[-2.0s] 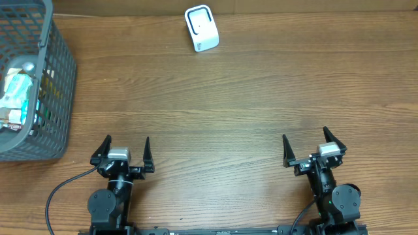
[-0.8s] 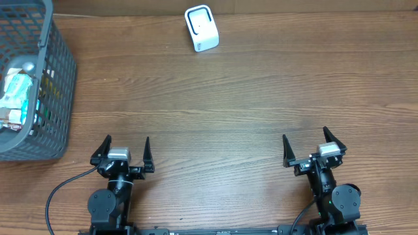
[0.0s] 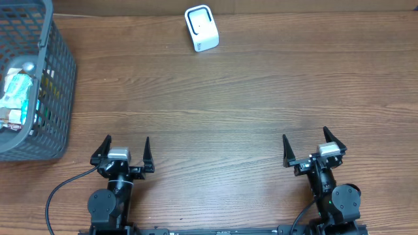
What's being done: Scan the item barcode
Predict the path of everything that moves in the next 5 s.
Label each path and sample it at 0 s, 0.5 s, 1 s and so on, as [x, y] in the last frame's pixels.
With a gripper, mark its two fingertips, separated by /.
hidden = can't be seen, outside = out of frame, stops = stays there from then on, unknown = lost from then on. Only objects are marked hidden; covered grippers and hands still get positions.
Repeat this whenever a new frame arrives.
robot's left gripper: [111, 137]/[146, 138] [111, 137]/[146, 138] [111, 137]/[146, 138] [111, 137]/[146, 138] [108, 138]/[144, 137] [103, 136]/[139, 135] [81, 134]/[127, 135] [89, 72]/[131, 73] [1, 75]/[45, 58] outside/[10, 99] [1, 119]/[30, 100]

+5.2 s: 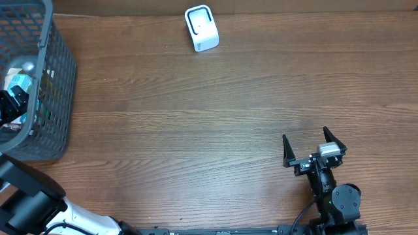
small jar with green lid: [38, 115] hidden hidden [15, 77] [53, 42] [166, 58] [213, 80] [259, 101] [260, 105] [258, 104] [254, 101]
robot's left gripper: [7, 119]/[34, 100] [31, 119]/[56, 104] [32, 119]/[49, 109] outside [33, 26]/[58, 17] [167, 43]/[192, 44] [242, 84]/[263, 88] [263, 92]/[284, 96] [251, 88]/[272, 92] [248, 90]/[269, 94] [247, 88]/[268, 92]

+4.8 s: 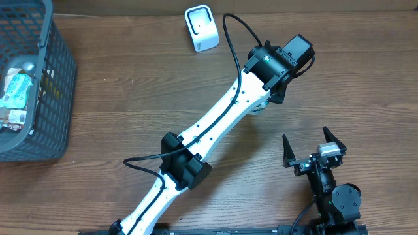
small teal tissue pack: hidden hidden hidden [252, 107] [254, 106] [255, 105] [255, 104] [250, 108] [245, 112] stops
small jar with green lid: [257, 104] [253, 99] [252, 103] [249, 113] [251, 112] [253, 111] [253, 111] [249, 115] [243, 120] stops
robot's left gripper: [249, 89]/[270, 93] [246, 83]/[266, 87] [241, 93]/[261, 97] [242, 99]/[261, 103] [248, 93]/[267, 97] [244, 98]/[272, 104] [240, 100]/[269, 108] [243, 104]/[261, 110] [231, 111]/[255, 119] [228, 84]/[258, 91] [111, 22]/[149, 11]

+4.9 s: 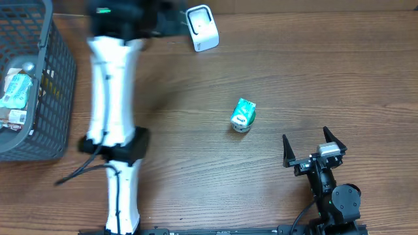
yellow bottle with silver cap: [42, 78] [42, 78] [42, 78] [42, 78] [40, 76] [26, 65] [36, 31] [117, 45] [181, 81] [200, 96] [200, 99]
robot's left gripper: [149, 29]/[185, 23] outside/[27, 14] outside/[21, 49] [15, 81]/[42, 65] [34, 82]/[47, 73] [18, 66]/[28, 59] outside/[11, 21] [122, 31]/[136, 29] [188, 81]/[201, 82] [192, 95]/[206, 95] [190, 97]/[213, 96]

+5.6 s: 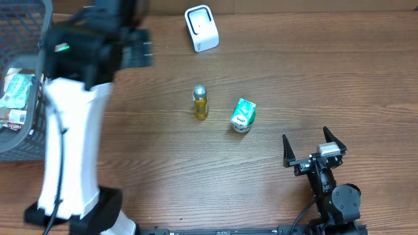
brown and cream snack bag: [21, 100] [21, 100] [21, 100] [21, 100] [21, 100] [21, 100] [21, 100] [20, 99] [3, 57] [86, 71] [141, 102]
flat mint-green packet: [16, 91] [16, 91] [16, 91] [16, 91] [16, 91] hidden hidden [18, 89] hidden [121, 64] [140, 88]
robot's left gripper: [88, 52]/[134, 49] outside outside/[6, 83] [4, 78]/[40, 78] [7, 86]/[42, 88] [11, 97]/[44, 98] [17, 100]/[30, 100] [20, 96]/[25, 96] outside [72, 52]/[76, 51] [144, 99]/[146, 99]

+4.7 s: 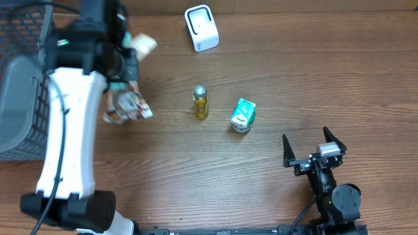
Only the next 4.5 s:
brown and cream snack bag: [129, 82] [149, 116] [141, 125] stops
flat mint-green packet: [121, 64] [152, 104] [144, 115] stops
robot's left gripper: [122, 73]/[124, 73] [145, 105]/[147, 106] [143, 115]/[160, 117] [132, 93]/[162, 91] [117, 92]/[148, 84] stops
robot's right gripper: [286, 136]/[322, 128] [286, 136]/[322, 128] [286, 136]/[322, 128] [286, 136]/[322, 128] [286, 136]/[322, 128] [286, 136]/[322, 128] [286, 136]/[322, 128] [286, 136]/[322, 128] [280, 141]/[314, 131] [301, 131]/[344, 116]

